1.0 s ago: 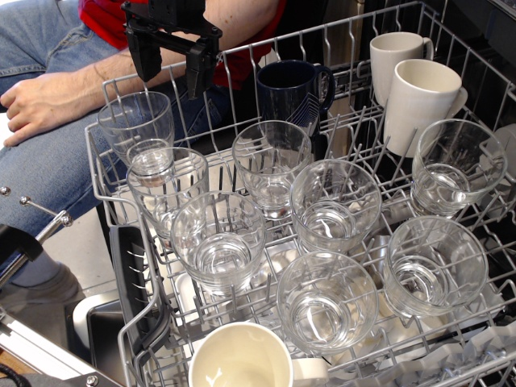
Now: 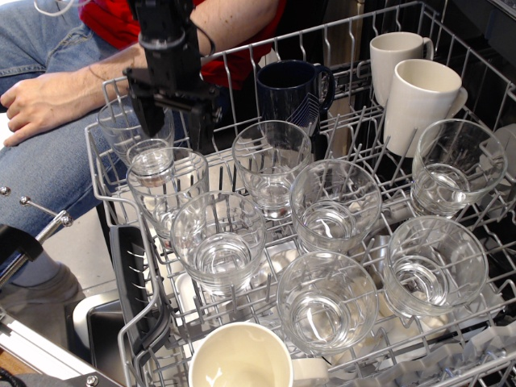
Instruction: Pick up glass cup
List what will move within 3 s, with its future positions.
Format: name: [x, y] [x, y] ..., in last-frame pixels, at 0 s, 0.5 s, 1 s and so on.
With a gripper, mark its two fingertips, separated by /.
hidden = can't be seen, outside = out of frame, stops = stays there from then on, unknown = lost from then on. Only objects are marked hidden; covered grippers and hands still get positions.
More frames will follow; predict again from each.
clear glass cup: [169, 196] [169, 196] [169, 196] [169, 196] [168, 197] [165, 191] [155, 151]
black robot gripper: [151, 136]/[199, 153] [164, 158]/[209, 174] [177, 177]/[220, 192] [186, 195]/[217, 205] [195, 205]/[210, 210] [198, 203]/[206, 205] [184, 159]/[193, 162]

